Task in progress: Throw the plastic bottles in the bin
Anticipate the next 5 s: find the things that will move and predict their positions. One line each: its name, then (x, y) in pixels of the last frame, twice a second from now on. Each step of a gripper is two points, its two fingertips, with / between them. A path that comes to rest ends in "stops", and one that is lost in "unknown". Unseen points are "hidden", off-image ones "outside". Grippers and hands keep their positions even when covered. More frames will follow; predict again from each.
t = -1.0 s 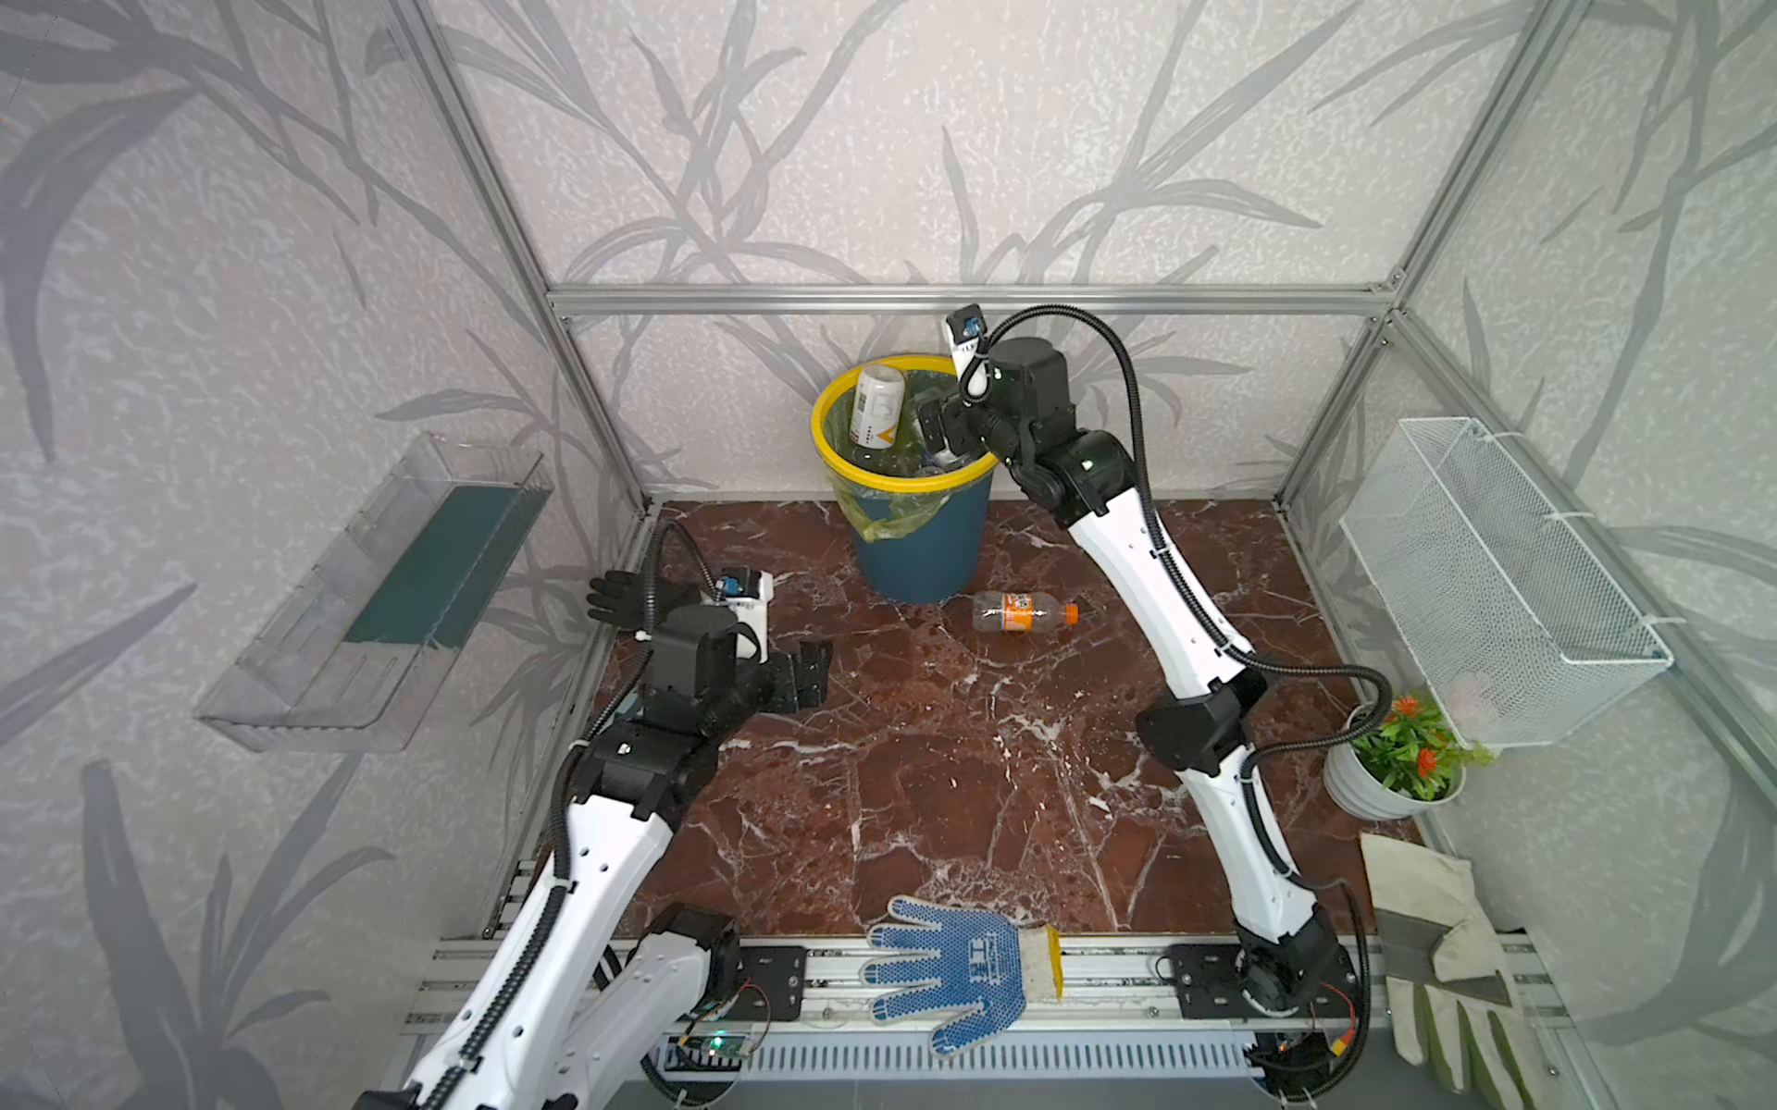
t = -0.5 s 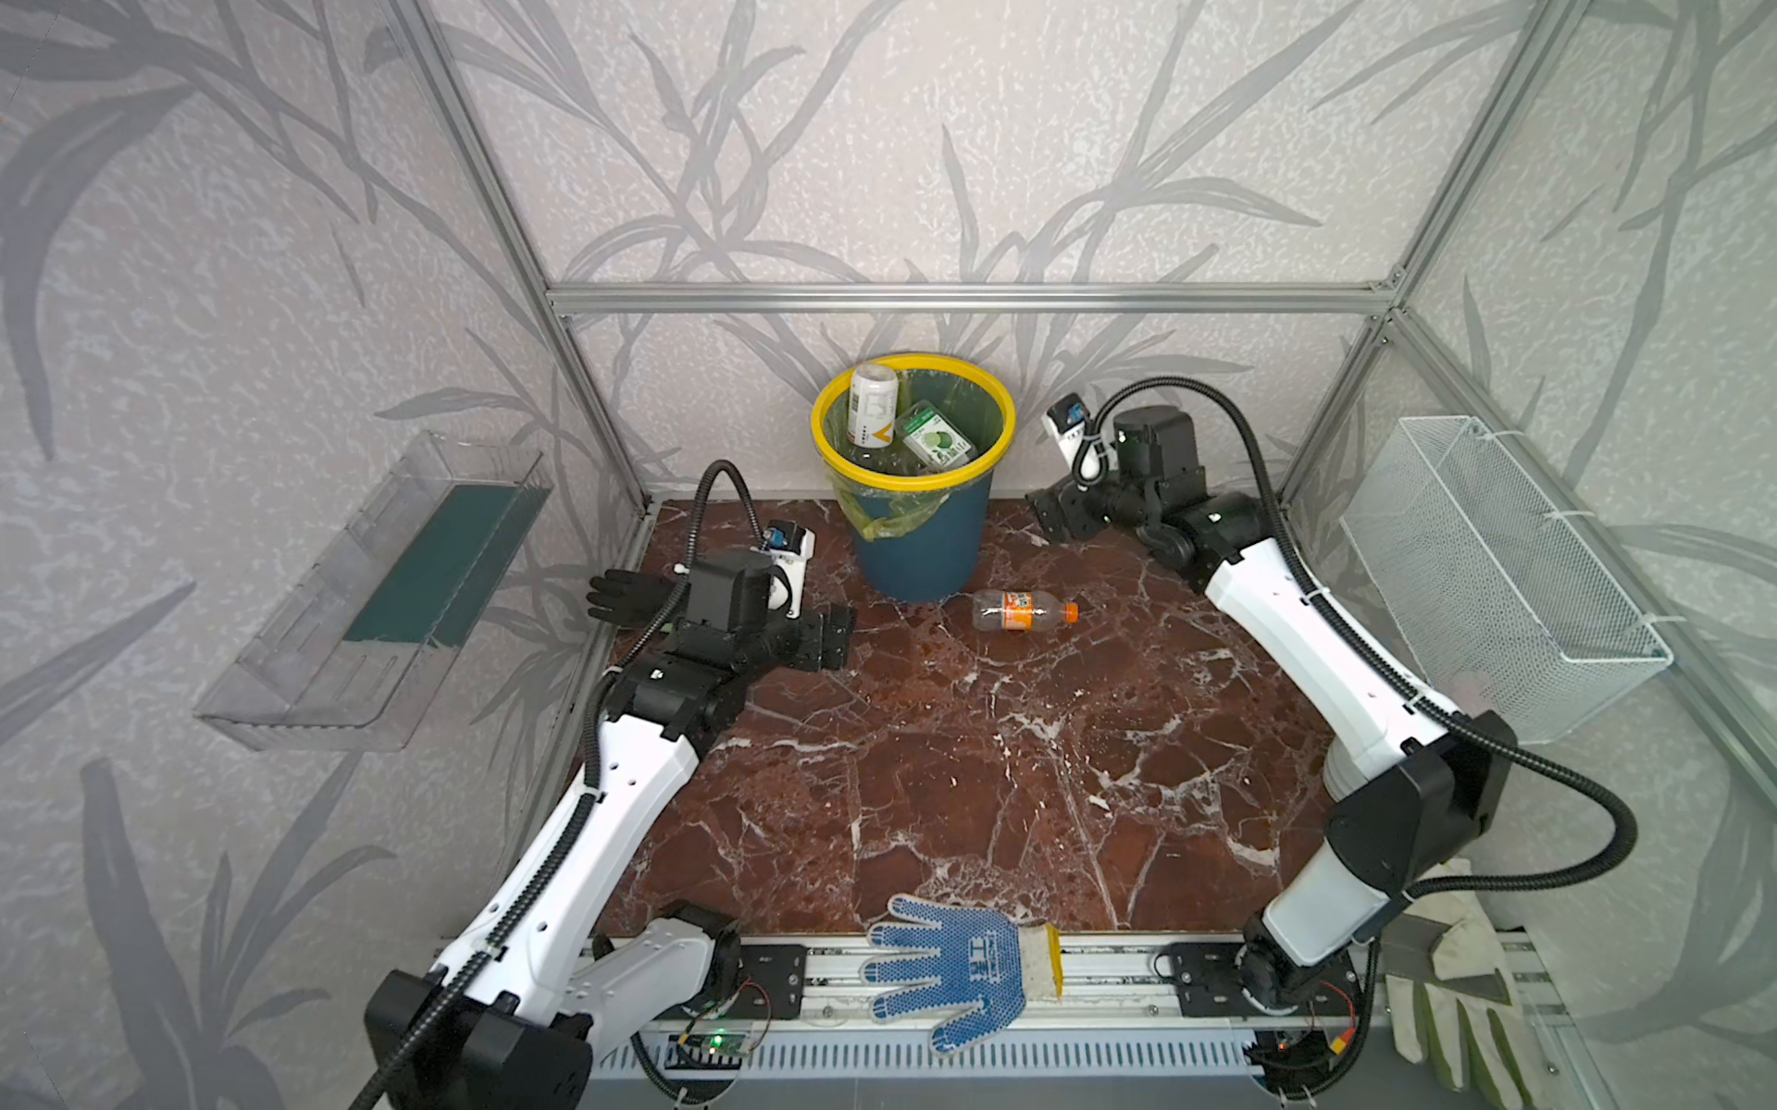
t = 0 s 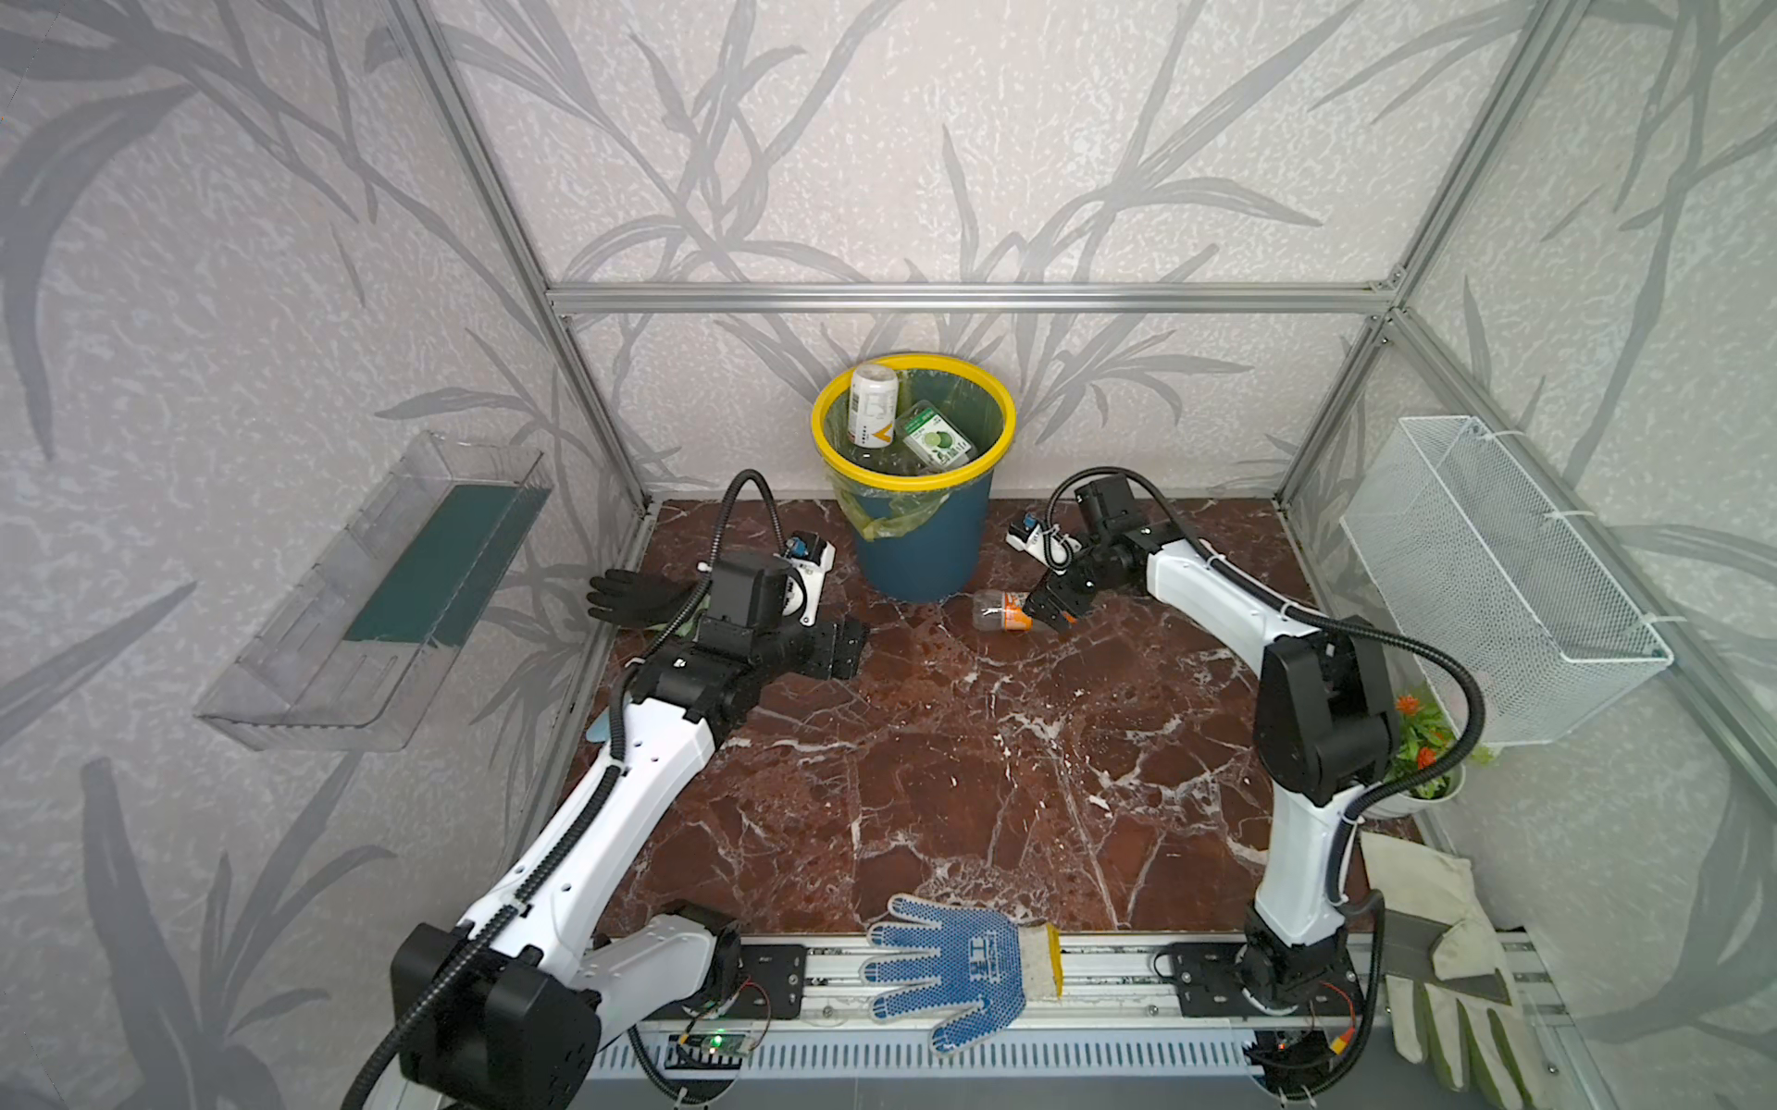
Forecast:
clear bottle with orange label: (1022, 613) (1022, 612) (1023, 609) (1028, 616) (1049, 607) (1084, 508) (954, 451) (899, 452) stops
robot's left gripper: (808, 615)/(870, 631) (808, 613)/(870, 630) (809, 614)/(870, 631) (810, 614)/(871, 631) (809, 612)/(870, 629) (809, 611)/(870, 628) (801, 607)/(864, 625) (779, 596)/(846, 602) (685, 654)/(756, 630) (644, 677)/(711, 645) (677, 659)/(745, 640)
robot's right gripper: (1024, 611)/(1055, 563) (1005, 621)/(1023, 572) (1000, 622)/(1012, 588) (1009, 618)/(1019, 593) (1031, 618)/(1049, 596) (1063, 537)/(1100, 510) (932, 342)/(1000, 308) (1056, 459)/(1130, 436) (1152, 648)/(1228, 645) (1194, 656)/(1270, 670) (1171, 635)/(1244, 639)

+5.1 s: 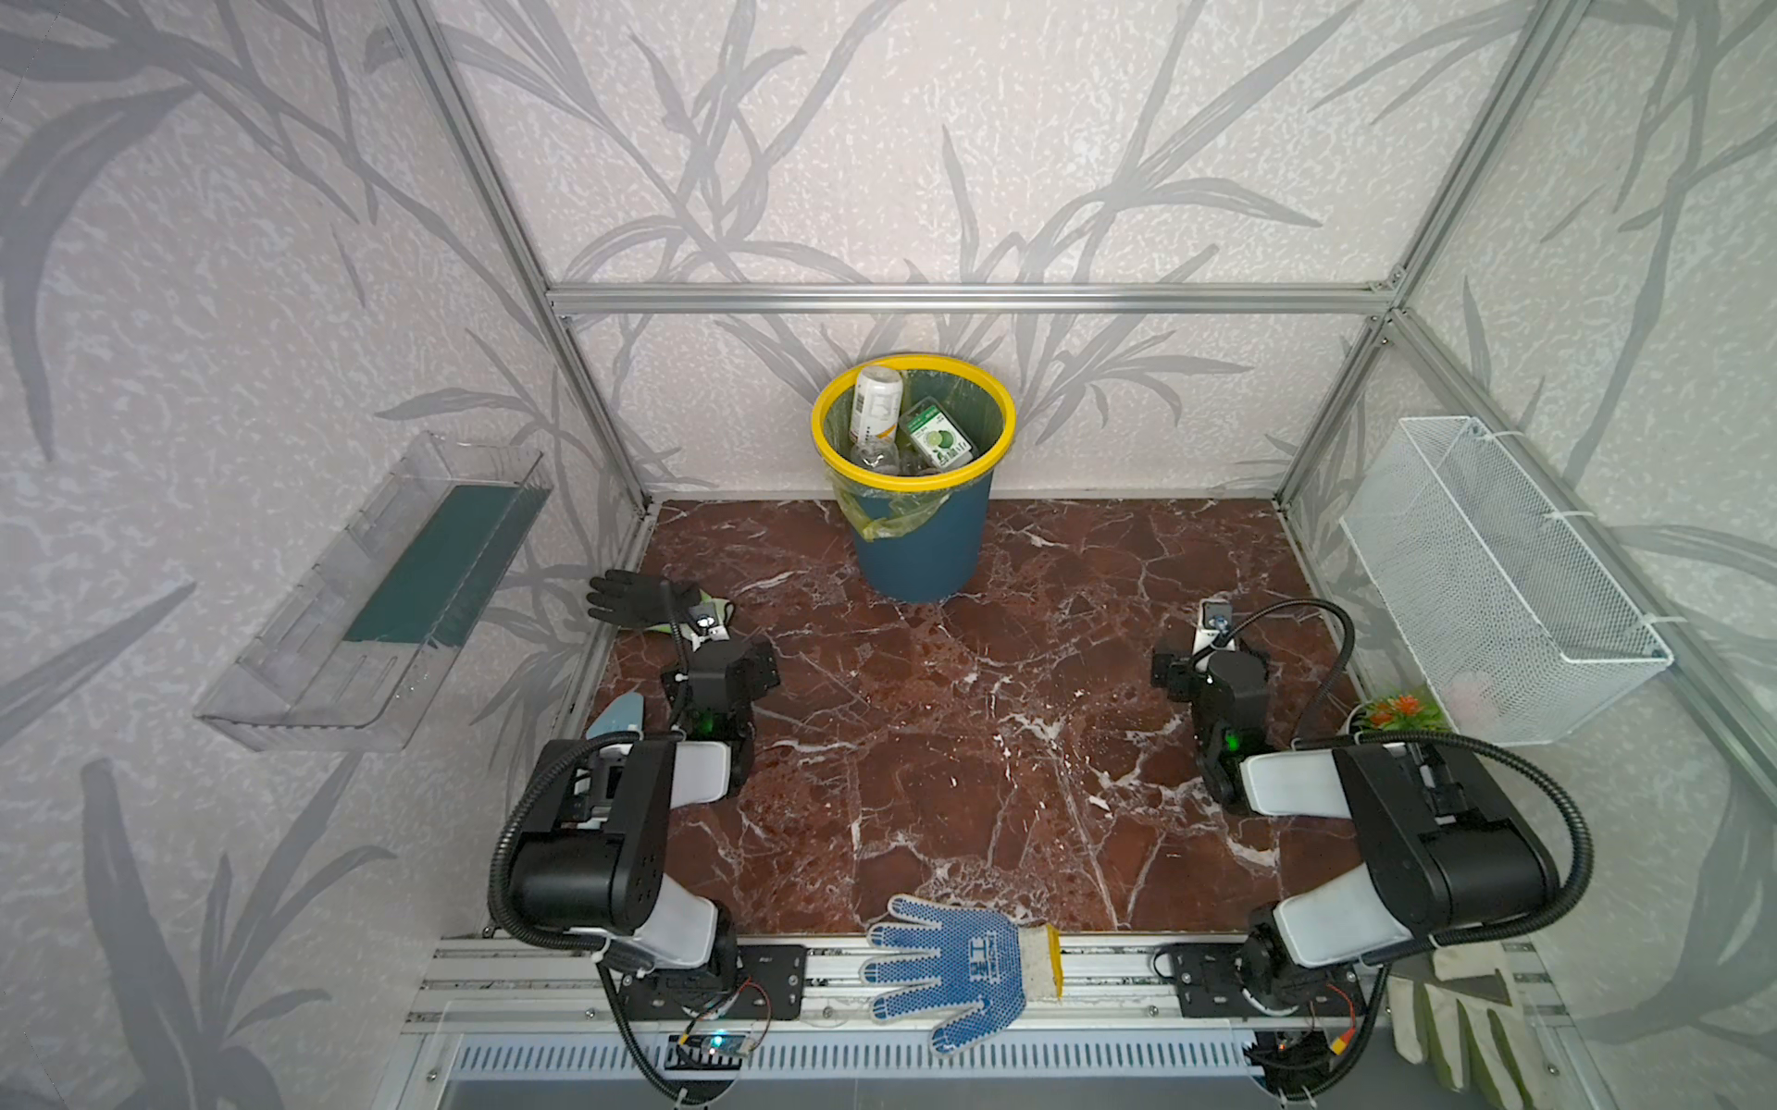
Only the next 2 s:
robot's right gripper: (1166, 636)/(1238, 639) (1149, 644)/(1218, 641) (1148, 644)/(1217, 640) (1146, 665)/(1213, 657) (1128, 642)/(1193, 629)

